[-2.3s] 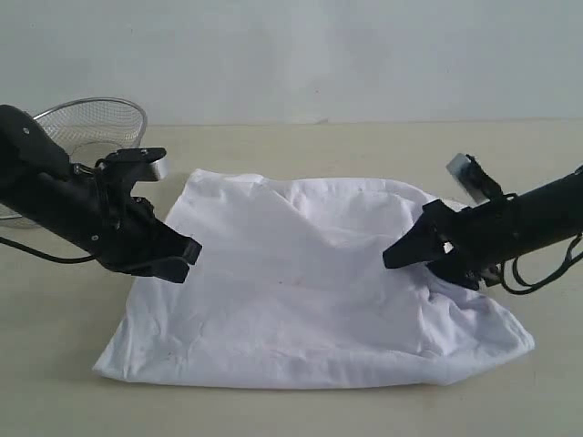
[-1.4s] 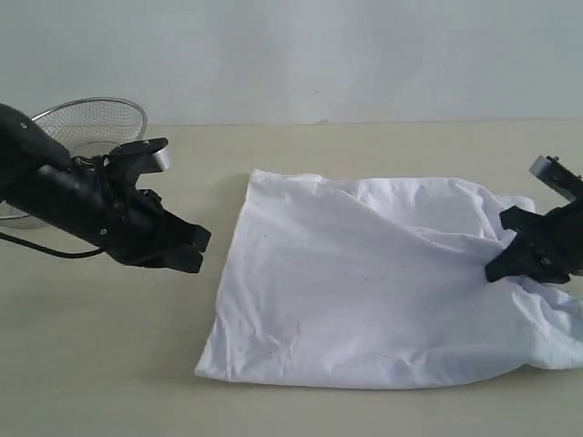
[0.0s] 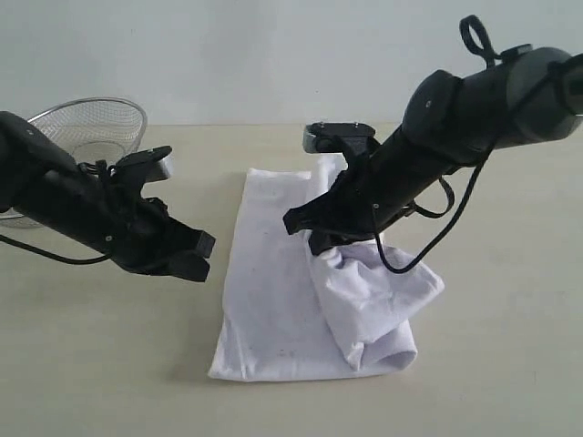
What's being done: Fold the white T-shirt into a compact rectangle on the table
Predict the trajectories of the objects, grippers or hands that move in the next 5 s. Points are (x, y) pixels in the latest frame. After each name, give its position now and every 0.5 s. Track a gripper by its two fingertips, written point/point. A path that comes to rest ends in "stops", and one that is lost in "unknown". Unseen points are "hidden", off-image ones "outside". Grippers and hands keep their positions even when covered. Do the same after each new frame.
white T-shirt: (310, 280) (306, 278) (302, 276) (302, 276) (302, 276) (302, 276) (301, 276) (300, 276) stops
robot's left gripper: (205, 272)/(207, 273) (206, 272)/(209, 272) (218, 283)/(220, 283) (218, 283)/(221, 283) (218, 283)/(221, 283) (218, 283)/(221, 283) (192, 250)/(195, 251) (172, 257)/(175, 258) (154, 229)/(157, 230) (162, 229)/(165, 229) (209, 269)/(212, 269)
robot's right gripper: (312, 246)/(319, 245) (303, 234)/(310, 233) (261, 247)/(305, 240) (325, 188)/(376, 172) (517, 208)/(519, 207) (400, 279)/(401, 279) (339, 298)/(340, 298) (258, 272)/(258, 272) (230, 322)/(230, 321) (327, 214)/(327, 214) (323, 221)/(323, 221)

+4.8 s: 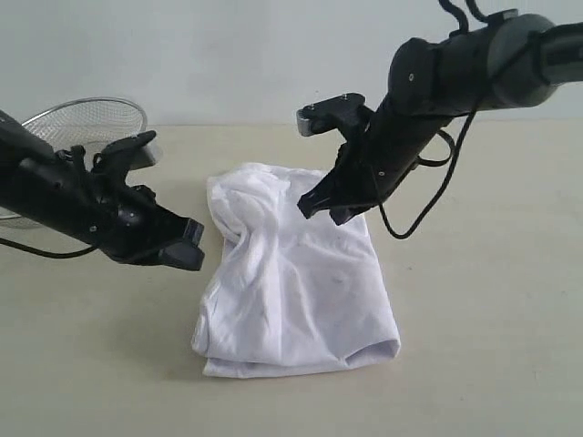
robot's left gripper: (199, 260)/(202, 260) (213, 239)/(219, 239) (224, 247)/(247, 245) (240, 262)/(252, 260) (242, 265)/(245, 265) (222, 278)/(224, 277) (205, 259)/(207, 259) (206, 235)/(209, 235) (260, 270)/(262, 270) (252, 333)/(255, 333) (253, 334)/(256, 334)
robot's right gripper: (333, 218)/(333, 218) (322, 238)/(322, 238) (321, 239)/(321, 238) (321, 239)/(321, 239) (321, 239)/(321, 239) (327, 239)/(327, 239) (327, 240)/(328, 240) (357, 169)/(357, 169) (383, 177)/(383, 177) (349, 193)/(385, 199) (334, 188)/(366, 190)

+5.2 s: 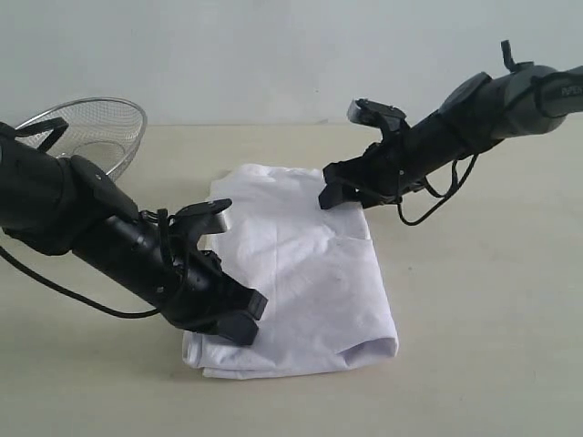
white T-shirt: (290, 276) (292, 274) (317, 248) (355, 213) (376, 194) (393, 181) (401, 176) stops
robot's left gripper: (253, 334)/(257, 335) (254, 334)/(257, 334) (257, 300)/(260, 301) (251, 281)/(254, 281) (248, 273)/(251, 274) (248, 272)/(251, 273) (246, 267)/(249, 267) (243, 259)/(246, 260) (234, 251)/(238, 251) (148, 191)/(152, 192) (82, 227)/(86, 227)
robot's right gripper: (322, 206)/(353, 209) (337, 208)/(338, 208) (358, 183)/(358, 183) (399, 154)/(399, 154) (415, 130)/(416, 130) (438, 123)/(438, 123) (439, 115)/(439, 115) (425, 118)/(457, 116) (451, 80)/(452, 80) (415, 132)/(415, 132) (407, 242)/(407, 242)

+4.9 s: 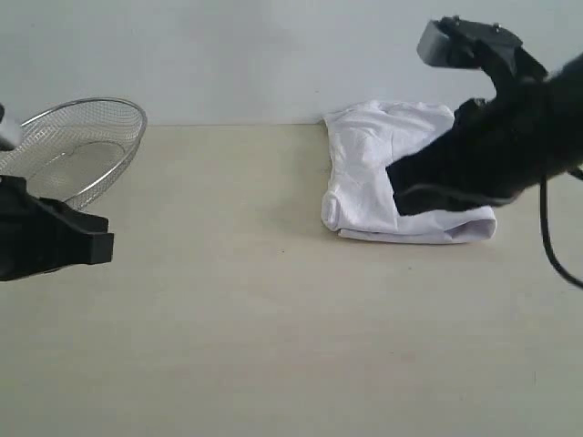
robot's left gripper: (101, 226)/(105, 226) (43, 229)/(48, 230) (40, 225)/(44, 225) (40, 225)/(44, 225) (40, 225)/(44, 225) (40, 225)/(44, 225) (40, 225)/(44, 225) (39, 224)/(44, 225) (39, 224)/(44, 224) (39, 224)/(44, 224) outside
robot's right gripper: (398, 207)/(398, 207) (436, 308)/(436, 308) (436, 303)/(436, 302) (471, 225)/(471, 225) outside outside outside outside outside stops

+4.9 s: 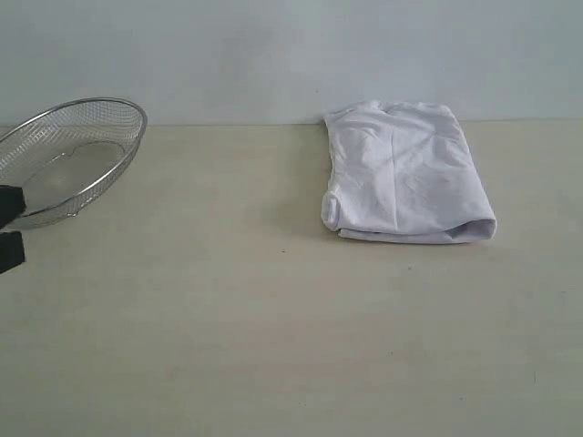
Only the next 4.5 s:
robot's left gripper: (15, 197)/(19, 197) outside outside outside outside stops

